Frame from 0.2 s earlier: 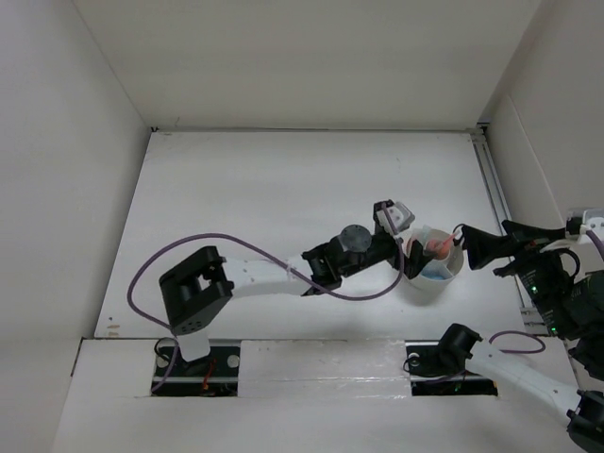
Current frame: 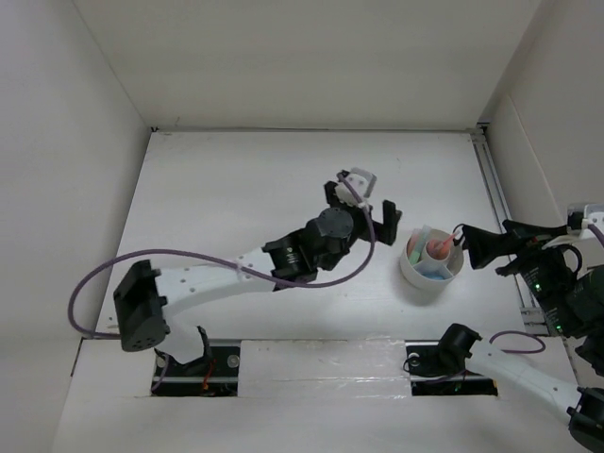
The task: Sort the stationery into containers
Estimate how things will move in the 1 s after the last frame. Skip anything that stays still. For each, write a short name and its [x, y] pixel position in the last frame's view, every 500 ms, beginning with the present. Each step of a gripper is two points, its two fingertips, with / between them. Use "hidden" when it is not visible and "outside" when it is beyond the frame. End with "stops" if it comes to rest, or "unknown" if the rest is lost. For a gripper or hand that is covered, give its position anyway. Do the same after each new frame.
robot's left gripper: [361, 197]/[399, 210] [199, 215]/[234, 199] [172, 236]/[208, 222]
robot's right gripper: [467, 223]/[505, 219] [511, 244]/[548, 239] [532, 284]/[560, 274]

